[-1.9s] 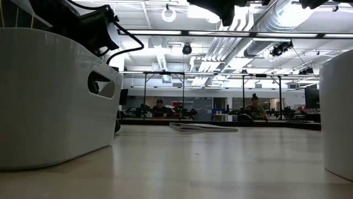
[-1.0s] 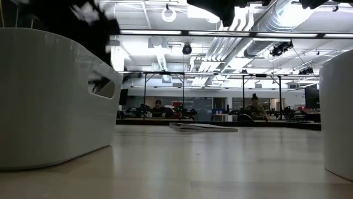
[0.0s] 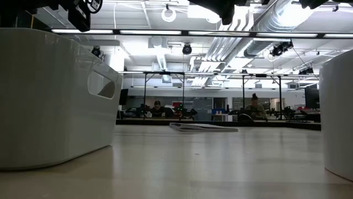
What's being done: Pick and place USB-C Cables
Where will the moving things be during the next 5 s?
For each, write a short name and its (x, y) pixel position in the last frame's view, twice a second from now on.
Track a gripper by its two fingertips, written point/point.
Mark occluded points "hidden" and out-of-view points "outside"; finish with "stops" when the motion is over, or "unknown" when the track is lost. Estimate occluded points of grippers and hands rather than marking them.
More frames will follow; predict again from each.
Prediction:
robot's left gripper: outside outside outside outside outside outside (21, 104)/(21, 104) (30, 121)/(26, 121) (40, 120)/(29, 121) (50, 113)/(39, 114) (39, 112)/(27, 112)

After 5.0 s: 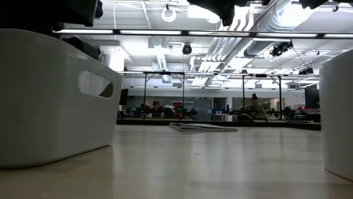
white plastic bin with handle slots: (51, 97) (43, 99) (41, 99) stops
robot's left gripper: (39, 112)/(27, 112) (18, 115)/(4, 115) (14, 116)/outside (25, 57)/outside (139, 8)/outside outside outside outside outside stops
robot's right gripper: outside outside outside outside outside/(187, 1) outside/(190, 5) (197, 2)/(200, 17) (285, 25)/(292, 35) outside outside outside

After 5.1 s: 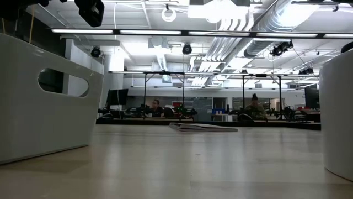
bundled dark braided cable: hidden hidden hidden (249, 70) (195, 15) (185, 13) (171, 8) (148, 6) (141, 8) (137, 10) (109, 18)
robot's left gripper: outside outside outside outside outside outside (143, 7)/outside (163, 3)/outside outside outside (131, 19)/(131, 19)
robot's right gripper: outside outside outside (243, 66)/(243, 66) (188, 3)/(188, 3) (181, 1)/(181, 2) outside outside outside outside (163, 2)/(170, 17)

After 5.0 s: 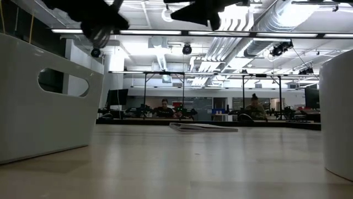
bundled dark braided cable: (109, 18) (81, 15) (66, 6) hidden (13, 9) (18, 11) hidden hidden hidden hidden hidden
robot's left gripper: (131, 19)/(131, 19) (106, 15)/(106, 15) outside (40, 8)/(40, 8) outside outside outside outside (1, 129)/outside (36, 88)/outside outside
robot's right gripper: (163, 2)/(170, 17) (189, 25)/(196, 35) (227, 8)/(227, 25) (225, 8)/(226, 24) (225, 10)/(226, 26) stops

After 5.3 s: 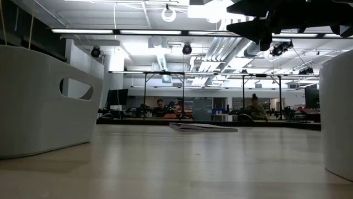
robot's left gripper: outside outside outside outside (105, 2)/outside outside outside outside outside outside outside
robot's right gripper: (225, 12)/(226, 28) (225, 11)/(226, 27) (225, 11)/(226, 27) (225, 11)/(226, 27) (225, 12)/(226, 28) (225, 11)/(226, 27) outside/(259, 5) outside/(279, 6) outside/(275, 1) outside/(266, 13) (278, 7)/(271, 22)

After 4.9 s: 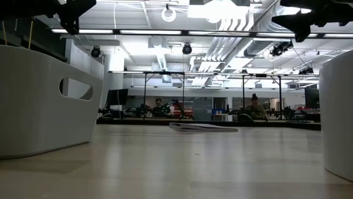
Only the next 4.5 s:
robot's left gripper: outside outside outside outside outside outside (96, 5)/outside (89, 9)/(89, 8) (89, 25)/(89, 25) (91, 30)/(91, 30)
robot's right gripper: (278, 5)/(271, 19) (278, 16)/(269, 30) (279, 26)/(270, 39) (277, 28)/(270, 41) (273, 40)/(273, 40) (273, 54)/(273, 54) stops

